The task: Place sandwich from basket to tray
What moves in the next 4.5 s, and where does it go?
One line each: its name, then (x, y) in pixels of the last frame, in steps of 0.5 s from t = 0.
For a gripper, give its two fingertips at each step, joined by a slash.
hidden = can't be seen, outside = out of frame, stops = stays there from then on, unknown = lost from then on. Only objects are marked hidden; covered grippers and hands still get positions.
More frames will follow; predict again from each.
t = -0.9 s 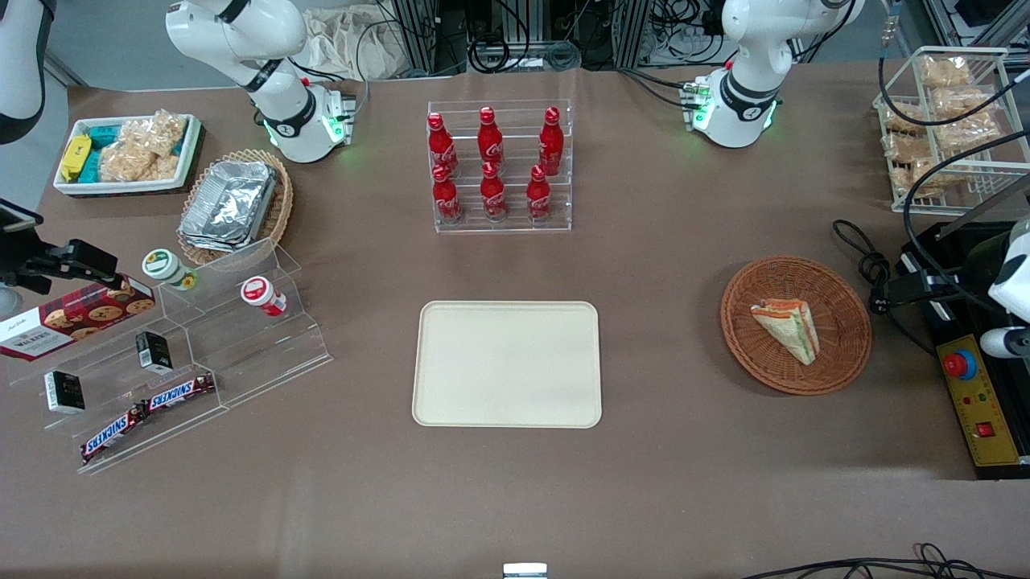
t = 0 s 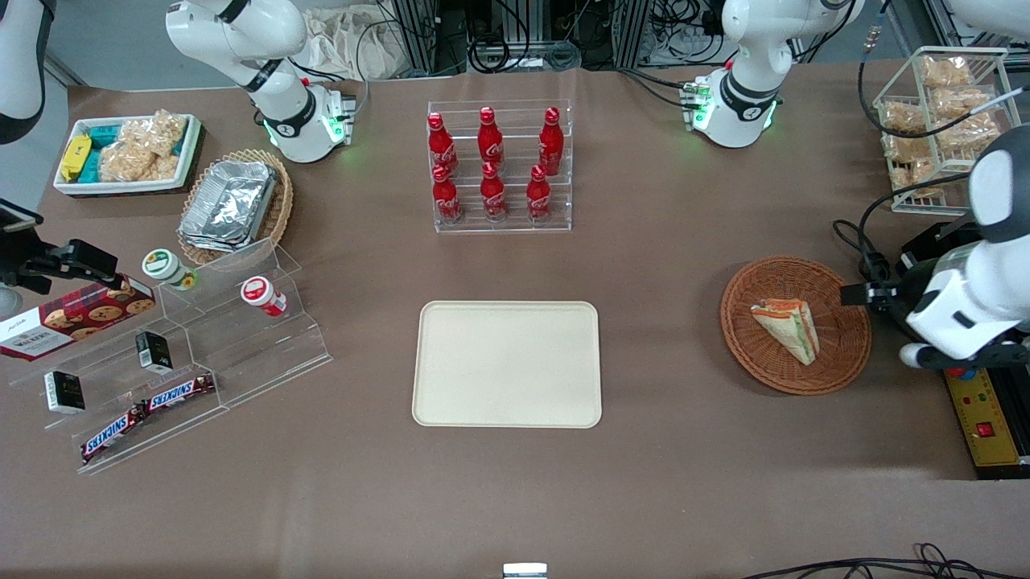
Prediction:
wrapped triangular sandwich: (789, 328) (789, 328) (789, 328) (789, 327) (798, 318) (844, 307) (788, 313) hidden hidden hidden
gripper: (846, 305)/(905, 301) (801, 328)/(847, 314) (776, 334)/(815, 314) (783, 342)/(816, 323) (798, 328)/(807, 323) (853, 316)/(864, 311) (822, 315)/(833, 313) (624, 341)/(633, 342) (569, 362)/(576, 362) (558, 364)/(592, 364)

